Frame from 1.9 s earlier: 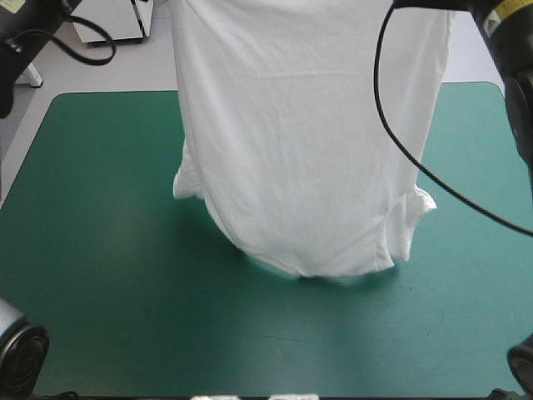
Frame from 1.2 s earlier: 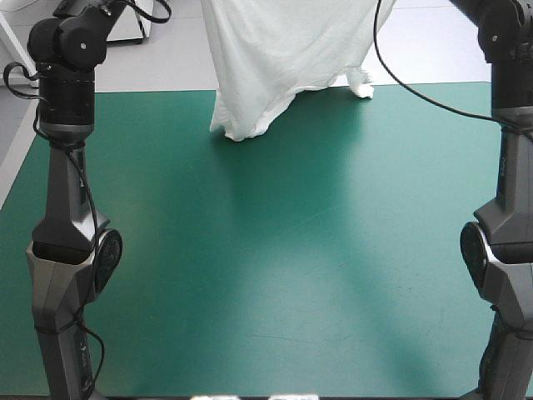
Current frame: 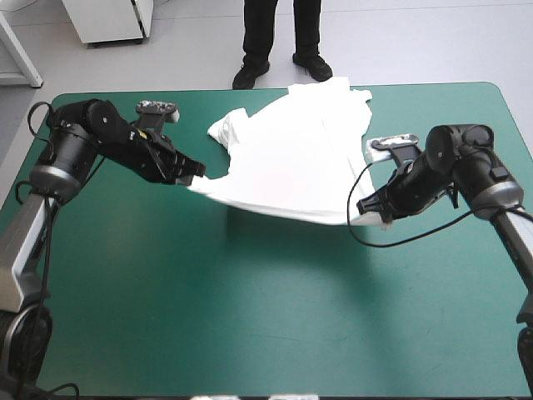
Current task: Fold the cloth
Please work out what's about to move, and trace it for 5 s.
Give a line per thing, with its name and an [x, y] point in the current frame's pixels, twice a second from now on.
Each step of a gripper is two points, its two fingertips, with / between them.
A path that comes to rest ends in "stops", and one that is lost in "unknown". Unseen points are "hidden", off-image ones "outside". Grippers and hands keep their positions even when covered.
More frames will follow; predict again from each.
white T-shirt: [297, 157] [299, 199] [301, 228] [301, 238] [301, 243] stops
left gripper: [195, 181]/[194, 178] [185, 264]/[185, 261] [183, 323]/[183, 320] [188, 336]/[189, 322] [194, 297]/[197, 270] [212, 226]/[212, 205] [232, 217]/[219, 208] [235, 216]/[228, 211] [239, 216]/[236, 214] stops
right gripper: [381, 219]/[383, 217] [386, 281]/[388, 279] [392, 326]/[394, 324] [389, 328]/[397, 327] [394, 277]/[408, 288] [414, 202]/[422, 232] [396, 186]/[403, 213] [390, 188]/[396, 210] [382, 191]/[387, 207] [373, 202]/[377, 211] [374, 211]/[377, 211]

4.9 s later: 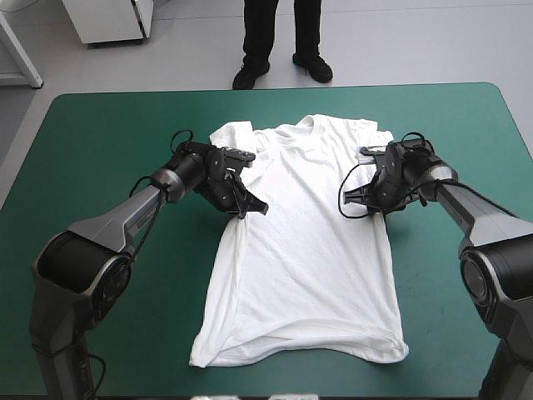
white T-shirt: [301, 243] [297, 240] [287, 225] [283, 197] [288, 150] [285, 113] [300, 132] [292, 167] [287, 192] [288, 209] [289, 215]
left gripper: [239, 216]/[236, 214] [231, 208]/[228, 206] [213, 168]/[211, 165] [202, 124]/[200, 120] [197, 76]/[195, 70] [207, 44]/[205, 39] [232, 102]/[230, 99] [216, 190]/[214, 187] [206, 235]/[204, 233] [200, 249]/[198, 240] [188, 210]/[191, 183]
right gripper: [375, 212]/[378, 212] [368, 202]/[371, 202] [369, 164]/[371, 165] [373, 134]/[375, 137] [374, 74]/[375, 77] [364, 44]/[366, 47] [365, 102]/[367, 105] [360, 183]/[363, 185] [363, 227]/[365, 228] [366, 236]/[371, 242] [376, 198]/[385, 214]

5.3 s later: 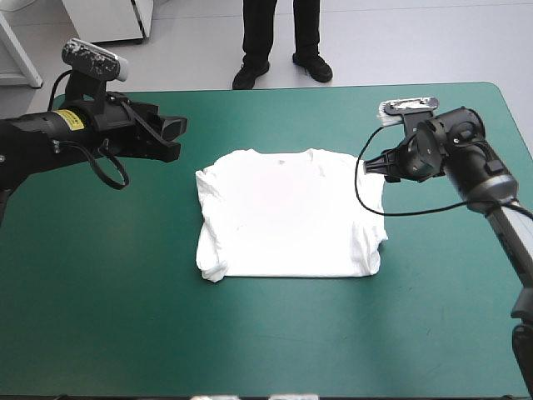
left gripper: [177, 149]/[187, 123] [179, 155]/[189, 130] [180, 157]/[190, 132] [180, 159]/[190, 134] [180, 159]/[190, 135] [179, 162]/[189, 138] [171, 175]/[182, 149] [156, 217]/[164, 187] [185, 240]/[180, 218] [213, 263]/[196, 249] [217, 266]/[203, 256]
right gripper: [384, 162]/[391, 182] [374, 182]/[380, 197] [369, 202]/[373, 206] [371, 198]/[374, 199] [346, 187]/[349, 188] [325, 204]/[329, 205] [328, 193]/[337, 198] [352, 155]/[364, 170] [376, 171]/[388, 193] [399, 187]/[412, 215] [390, 208]/[400, 232]

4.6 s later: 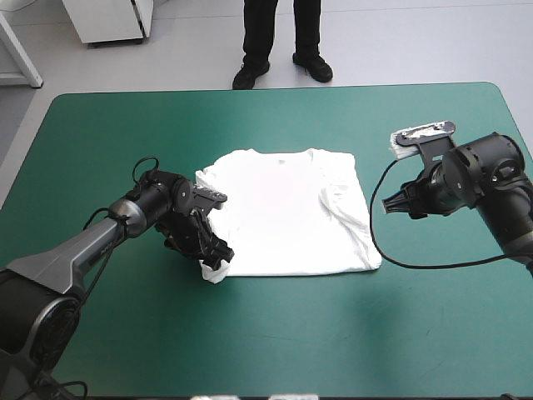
white T-shirt: [284, 215] [284, 215] [284, 215] [284, 215] [284, 215] [283, 214] [280, 209] [276, 204] [268, 190] stops
left gripper: [217, 267]/[199, 254] [217, 265]/[204, 257] [216, 264]/[208, 260] [216, 263]/[212, 262] [216, 263]/[212, 262] [214, 257]/[210, 255] [208, 235]/[206, 232] [207, 210]/[205, 207] [207, 179]/[205, 176] [213, 182]/[210, 178] [212, 191]/[218, 175]
right gripper: [403, 190]/[416, 218] [388, 211]/[397, 234] [373, 232]/[379, 250] [362, 251]/[366, 263] [366, 263]/[369, 264] [362, 258]/[365, 259] [360, 236]/[363, 237] [358, 206]/[361, 209] [342, 171]/[344, 173] [333, 170]/[335, 173] [329, 160]/[337, 178]

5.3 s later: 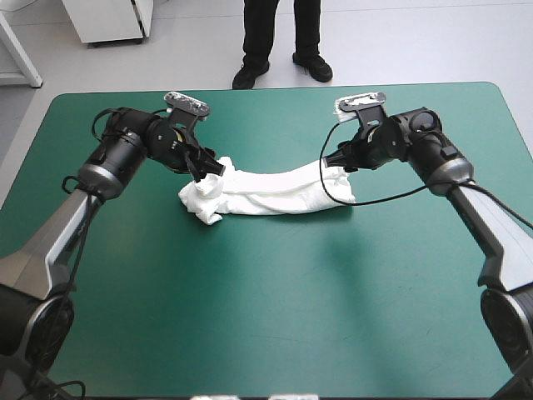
white T-shirt: [266, 189] [266, 189] [266, 189] [266, 189] [266, 189] [266, 189] [265, 189] [264, 189] [266, 185] [268, 179] [269, 178]
left gripper: [206, 174]/[213, 152] [226, 176]/[229, 162] [245, 179]/[244, 171] [256, 185]/[255, 179] [268, 190]/[266, 186] [277, 194]/[274, 192] [277, 195]/[274, 192] [277, 196]/[275, 193] [277, 196]/[275, 193] [269, 189]/[267, 186] [231, 140]/[230, 136]
right gripper: [338, 149]/[348, 171] [376, 142]/[386, 165] [400, 140]/[410, 163] [383, 152]/[395, 174] [366, 164]/[380, 185] [352, 173]/[366, 191] [343, 175]/[352, 188] [334, 177]/[338, 184] [329, 164]/[331, 168] [331, 154]/[333, 158] [331, 151]/[333, 155]

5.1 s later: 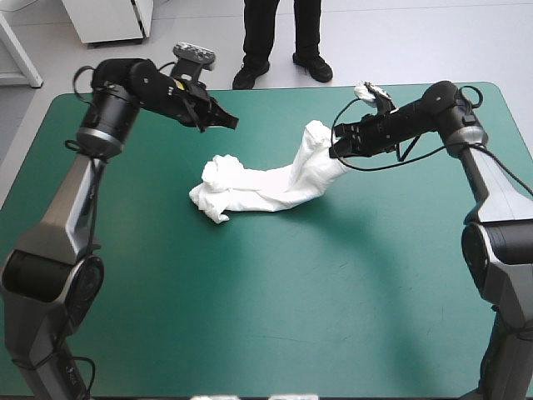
white T-shirt: [270, 177] [250, 178] [238, 184] [236, 187] [236, 187] [236, 187] [236, 187] [237, 186] [256, 184] [320, 181] [429, 208]
left gripper: [220, 125]/[219, 121] [179, 97]/[177, 91] [160, 84]/[159, 78] [156, 87]/[155, 76] [146, 99]/[143, 71] [132, 117]/[132, 81] [128, 118]/[127, 82] [129, 119]/[128, 83] [129, 120]/[129, 83] [127, 125]/[129, 86] [124, 130]/[128, 88]
right gripper: [331, 150]/[332, 154] [274, 155]/[276, 159] [228, 169]/[231, 172] [219, 173]/[229, 176] [249, 149]/[267, 152] [277, 159]/[303, 161] [268, 178]/[292, 181] [269, 182]/[280, 184] [290, 182]/[293, 183] [355, 179]/[358, 180] [471, 213]/[475, 214]

